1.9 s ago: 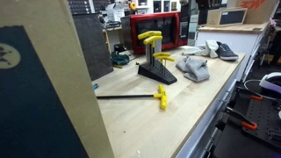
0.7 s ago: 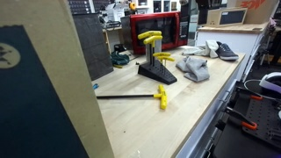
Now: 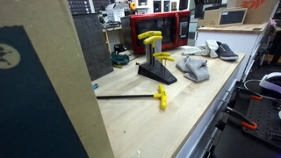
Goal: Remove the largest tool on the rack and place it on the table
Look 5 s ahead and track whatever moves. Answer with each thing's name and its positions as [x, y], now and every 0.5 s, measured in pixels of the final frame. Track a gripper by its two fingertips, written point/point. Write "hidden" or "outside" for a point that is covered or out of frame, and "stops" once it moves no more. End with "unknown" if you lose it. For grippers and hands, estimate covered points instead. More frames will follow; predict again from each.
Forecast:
gripper: [196, 18]/[183, 10] [192, 14]/[184, 8] [183, 9]/[175, 6] [181, 13]/[177, 11] [167, 18]/[168, 20] [157, 23]/[158, 25] [154, 24]/[156, 27] [145, 30]/[152, 30] [149, 32]/[158, 29] [148, 38]/[157, 36] [145, 38]/[152, 37]

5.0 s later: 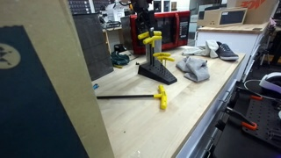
large yellow T-handle hex key: [150, 46] [149, 46] [148, 44] [147, 37] [148, 28] [152, 17] [167, 12] [188, 12] [200, 12] [199, 17] [191, 25]
gripper: [145, 38]/[152, 37] [147, 37]/[149, 37] [145, 36]/[148, 36] [143, 29]/[146, 28] [145, 19]/[147, 18] [148, 7]/[149, 8] [162, 1]/[164, 1] [188, 5]/[190, 5] [204, 12]/[207, 13] [194, 16]/[197, 17] [187, 30]/[190, 31]

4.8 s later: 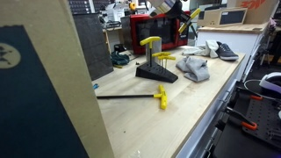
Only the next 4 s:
large yellow T-handle hex key: [190, 23] [193, 29] [195, 35] [197, 38] [198, 48] [204, 63] [207, 67] stops
gripper: [186, 24]/[189, 25] [190, 38]/[193, 39] [194, 42]/[198, 42] [194, 39]/[197, 40] [192, 37]/[199, 38] [190, 34]/[204, 36] [188, 32]/[201, 33] [175, 27]/[184, 28] [159, 24]/[161, 26]

